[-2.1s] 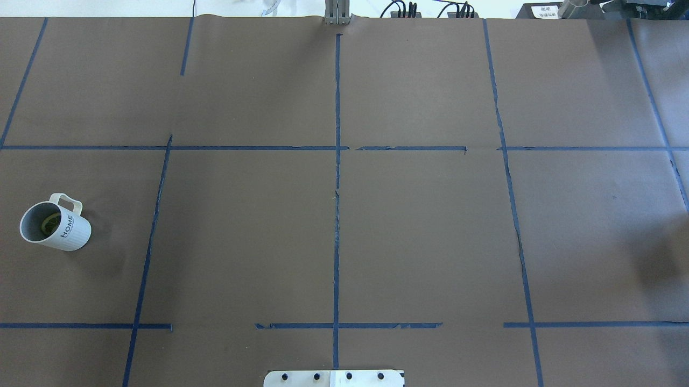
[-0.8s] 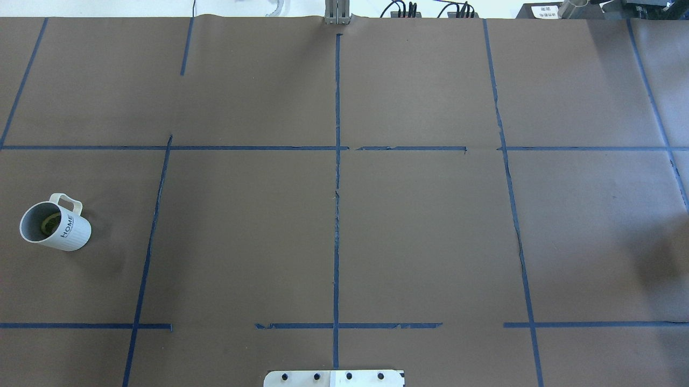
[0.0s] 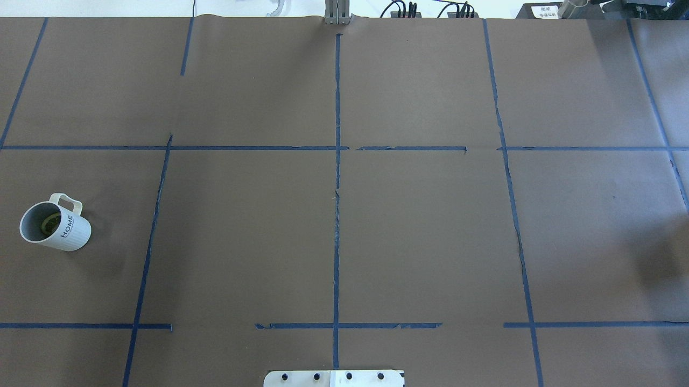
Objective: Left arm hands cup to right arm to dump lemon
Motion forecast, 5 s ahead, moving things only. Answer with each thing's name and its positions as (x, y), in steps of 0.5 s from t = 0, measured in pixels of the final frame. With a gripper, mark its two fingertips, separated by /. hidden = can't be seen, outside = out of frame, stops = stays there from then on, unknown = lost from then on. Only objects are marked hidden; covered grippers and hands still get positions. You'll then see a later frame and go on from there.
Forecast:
white mug: (56, 225) (56, 225) (56, 225) (56, 225) (56, 225) (58, 222) (92, 197) (164, 166) (250, 149) (280, 132) (309, 105)
lemon slice: (51, 224) (51, 224) (51, 224) (51, 224) (51, 224) (53, 221) (86, 196) (158, 164) (245, 148) (274, 130) (303, 103)
robot's left gripper: outside outside outside/(7, 219) outside/(31, 220) (9, 222)/(46, 225) (33, 226)/(37, 226) (63, 201)/(65, 201) (153, 172)/(155, 172) (225, 153)/(227, 152) (274, 124)/(276, 124) (292, 105)/(294, 104)
robot's right gripper: outside outside outside outside outside outside outside (637, 158)/(669, 143) (499, 130)/(535, 111) (397, 137)/(435, 116) (343, 143)/(384, 123)

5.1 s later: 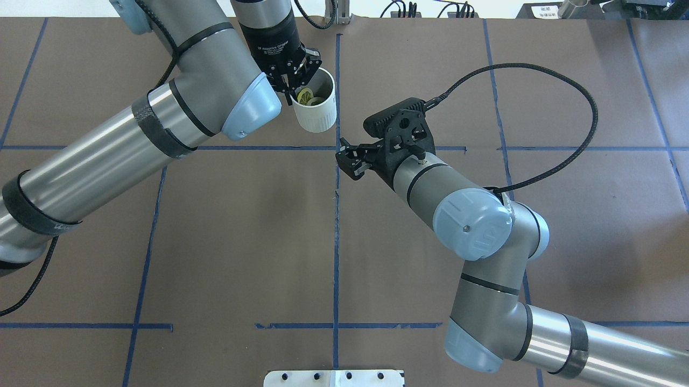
white mug: (314, 100) (326, 106) (337, 113) (345, 119) (348, 121) (349, 125) (369, 129) (442, 139) (560, 159) (677, 179) hidden
lemon slice: (308, 98) (319, 106) (331, 114) (338, 121) (340, 124) (342, 128) (365, 135) (393, 138) hidden hidden hidden
robot's left gripper: (293, 102)/(294, 101) (306, 100)/(308, 100) (318, 118)/(320, 118) (324, 127)/(326, 127) (328, 132)/(330, 131) (330, 132)/(332, 131) (311, 115)/(351, 102) (296, 95)/(346, 76) (293, 96)/(343, 76) stops
robot's right gripper: (341, 142)/(382, 123) (325, 139)/(367, 122) (320, 139)/(363, 122) (322, 140)/(364, 123) (325, 140)/(367, 124) (328, 144)/(364, 129) (336, 151)/(372, 135) (426, 147)/(463, 131) (560, 159)/(599, 149) (673, 181)/outside outside

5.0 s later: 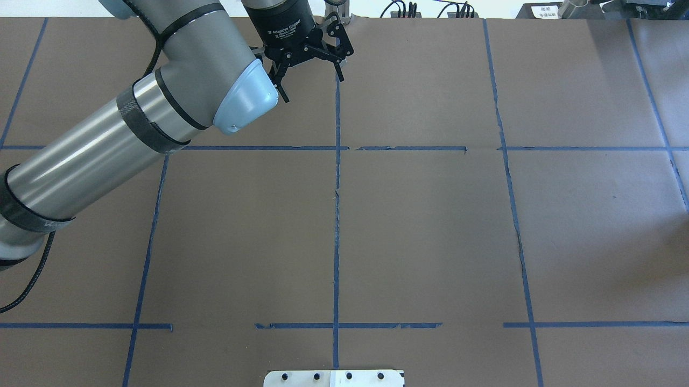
robot's left gripper: (289, 98)/(339, 79) (290, 99)/(340, 79) (290, 98)/(339, 79) (290, 99)/(339, 80) (288, 97)/(337, 78) (287, 95)/(337, 76) (285, 89)/(334, 70) (284, 85)/(334, 66) (284, 84)/(334, 65) (280, 87)/(330, 68) (278, 90)/(327, 71)
robot's right gripper: outside outside outside outside outside outside outside outside outside outside (638, 93)/(639, 115)

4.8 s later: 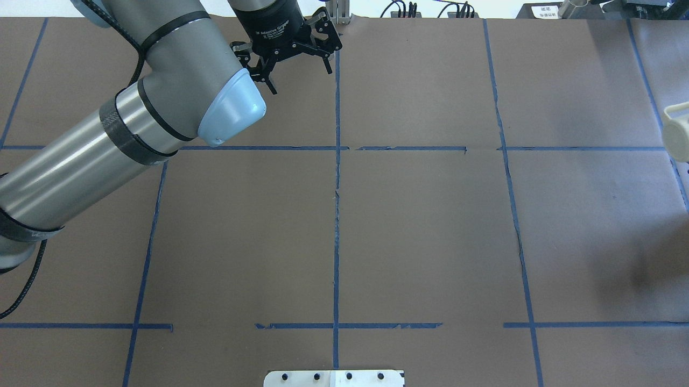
white mug: (681, 135) (599, 77) (464, 68) (396, 79) (368, 86) (363, 88) (363, 88) (363, 88) (362, 89) (363, 89) (354, 70)
robot's left gripper: (277, 90)/(327, 71) (279, 90)/(328, 71) (283, 89)/(333, 70) (302, 79)/(353, 59) (316, 84)/(365, 65) (316, 88)/(360, 71) (325, 101)/(360, 88) (334, 103)/(357, 94) (342, 101)/(344, 101) (343, 98)/(345, 97) (335, 72)/(337, 71)
robot's right gripper: (680, 112)/(667, 137) (559, 71)/(579, 84) (419, 82)/(454, 84) (357, 95)/(395, 94) (339, 103)/(377, 98) (339, 104)/(378, 98) (338, 104)/(377, 97) (339, 105)/(378, 98) (338, 107)/(377, 98) (341, 121)/(383, 110) (345, 133)/(385, 122)

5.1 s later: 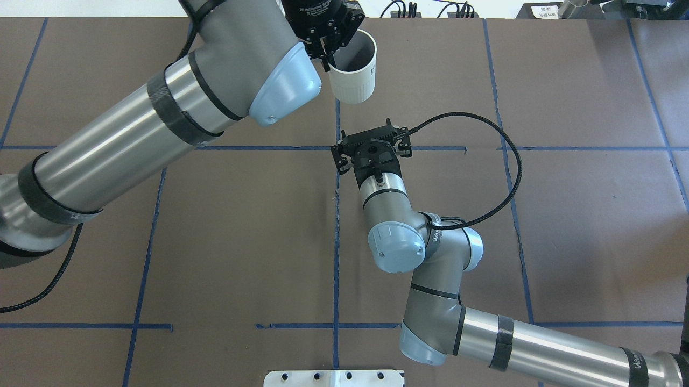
white mug: (352, 67) (263, 101) (140, 142) (76, 179) (60, 191) (53, 199) (47, 205) stops
robot's left gripper: (329, 69)/(331, 68) (238, 102)/(240, 101) (113, 141)/(116, 140) (41, 184)/(43, 184) (29, 198)/(32, 197) (18, 209)/(20, 209) (17, 212)/(20, 211) outside/(33, 204) outside/(30, 199) outside outside
robot's right gripper: (343, 134)/(383, 123) (374, 141)/(414, 128) (476, 148)/(516, 136) (593, 149)/(631, 137) (684, 141)/outside outside outside outside outside outside outside

